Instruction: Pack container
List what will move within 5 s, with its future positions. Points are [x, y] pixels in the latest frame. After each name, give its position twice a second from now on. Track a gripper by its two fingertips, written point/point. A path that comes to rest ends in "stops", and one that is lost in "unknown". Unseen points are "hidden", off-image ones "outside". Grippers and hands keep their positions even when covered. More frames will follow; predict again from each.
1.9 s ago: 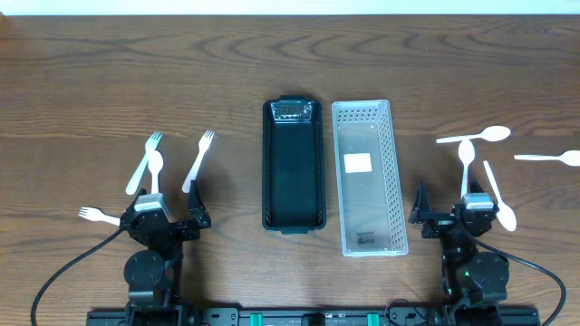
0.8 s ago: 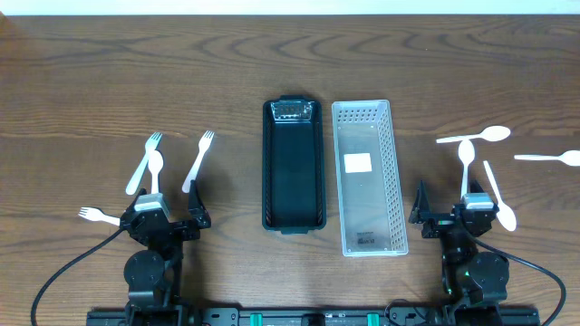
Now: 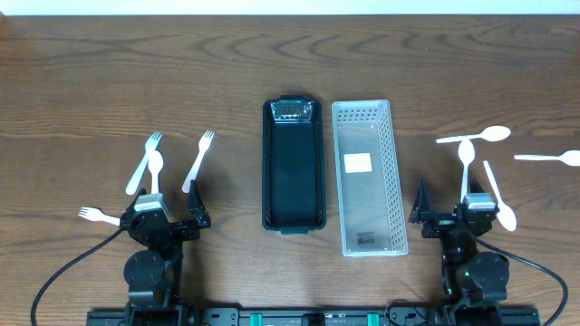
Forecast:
clear perforated basket: [369, 178] [369, 178] [369, 178] [369, 178] [360, 178] [354, 178] stops
robot's left gripper: [145, 189]/[192, 183] [139, 187]/[189, 180] [141, 166]/[192, 160] [173, 168]/[179, 168] [177, 171]/[181, 171] [172, 172]/[186, 171] [162, 173]/[197, 169] stops
robot's right gripper: [423, 182]/[471, 181] [428, 169]/[477, 170] [426, 149]/[474, 152] [425, 171]/[442, 172] [390, 180]/[407, 180] [383, 169]/[401, 169] [446, 120]/[476, 131] [465, 146]/[503, 157] [446, 166]/[480, 175] [450, 167]/[468, 172] [458, 171]/[461, 172]

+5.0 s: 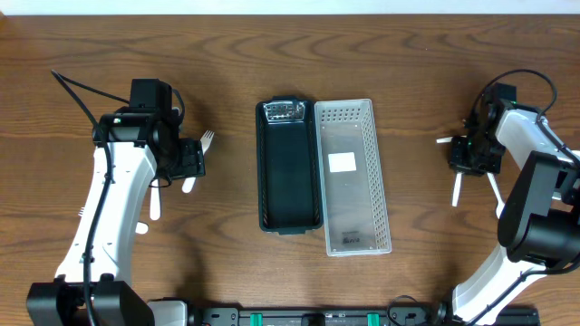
white plastic spoon: [459, 170] [458, 173] [402, 120] [353, 152] [342, 161] [338, 164] stops
robot's right gripper: [458, 171]/[461, 172] [458, 173]/[458, 173] [402, 123]/[403, 123] [351, 154]/[356, 153] [353, 113]/[366, 111] [475, 47]/[488, 57] [494, 115]/[500, 130] [481, 135]/[487, 150] [481, 130]/[487, 146] stops

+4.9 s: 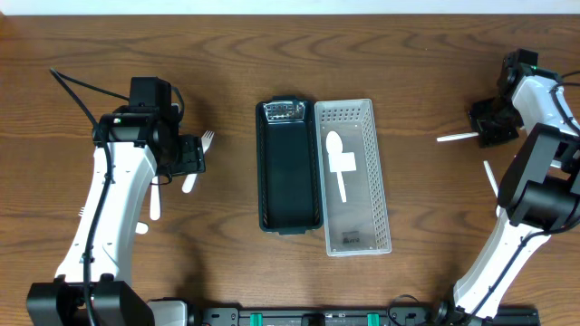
white plastic spoon: [477, 134] [478, 141] [478, 143] [418, 136] [358, 129] [345, 176] [353, 177] stops
robot's right gripper: [477, 130]/[484, 146] [478, 138]/[480, 143] [478, 144]/[478, 144] [451, 93]/[451, 93] [355, 125]/[355, 125] [342, 164]/[354, 163] [440, 98]/[465, 104] [498, 172]/[537, 194] [498, 177]/[534, 187] [481, 185]/[520, 190] [481, 191]/[516, 195]

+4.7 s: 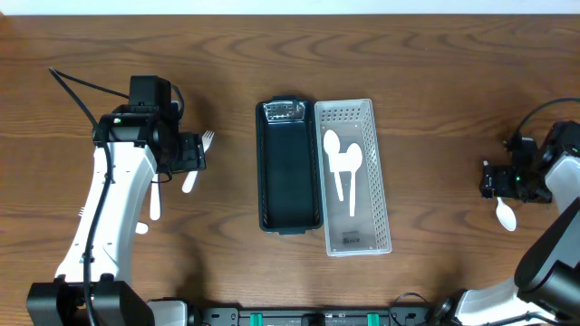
white plastic spoon: [499, 198] [499, 198] [499, 198] [494, 194] [485, 186] [453, 172] [385, 149] [351, 150] [346, 159] stops
robot's right gripper: [482, 187]/[520, 191] [480, 193]/[513, 197] [484, 194]/[509, 196] [493, 192]/[499, 193] [493, 190]/[494, 190] [463, 126]/[464, 126] [365, 116]/[365, 116] [348, 148]/[352, 148] [351, 104]/[391, 101] [533, 74]/[552, 97] [566, 138]/[573, 164]

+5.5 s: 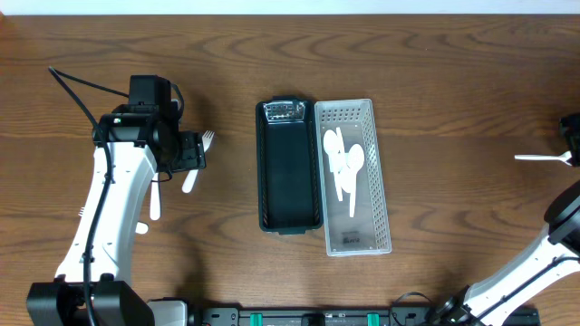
white plastic spoon: [552, 158] [552, 158] [555, 163] [555, 172] [540, 158] [426, 79] [368, 134] [344, 164] [343, 169] stops
robot's left gripper: [161, 162]/[197, 157] [161, 162]/[197, 157] [161, 162]/[197, 158] [161, 162]/[197, 158] [161, 162]/[197, 157] [161, 162]/[197, 158] [161, 162]/[197, 157] [156, 163]/[202, 157] [151, 150]/[199, 151] [168, 131]/[209, 141] [180, 140]/[216, 152]
robot's right gripper: [564, 136]/[571, 160] [548, 151]/[555, 174] [555, 162]/[560, 178] [555, 173]/[555, 174] [536, 153]/[537, 154] [422, 83]/[422, 83] [349, 136]/[349, 136] [338, 148]/[354, 146] [422, 76]/[446, 79] [459, 87]/[481, 94] [458, 90]/[481, 97]

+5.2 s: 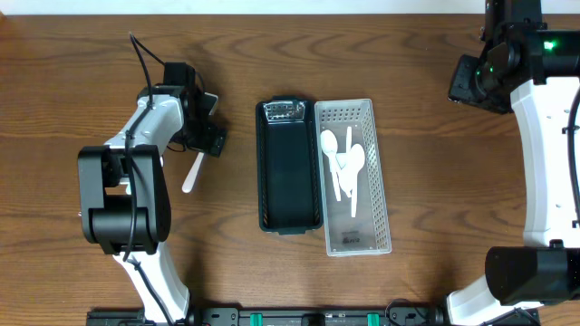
white plastic fork: [198, 161] [198, 161] [198, 162] [198, 162] [202, 148] [256, 155] [280, 165] [282, 175] stops
robot's left gripper: [182, 138]/[218, 149] [194, 144]/[217, 151] [200, 146]/[211, 149] [201, 147]/[209, 149] [200, 128]/[210, 129] [266, 129]/[275, 129] [281, 154]/[295, 155] [240, 131]/[286, 133] [58, 195]/[82, 147] [56, 229]/[71, 186] [76, 225]/[98, 189]
robot's right gripper: [458, 90]/[481, 97] [452, 107]/[474, 113] [451, 107]/[474, 114] [451, 105]/[474, 112] [459, 89]/[483, 96] [493, 96]/[520, 105] stops

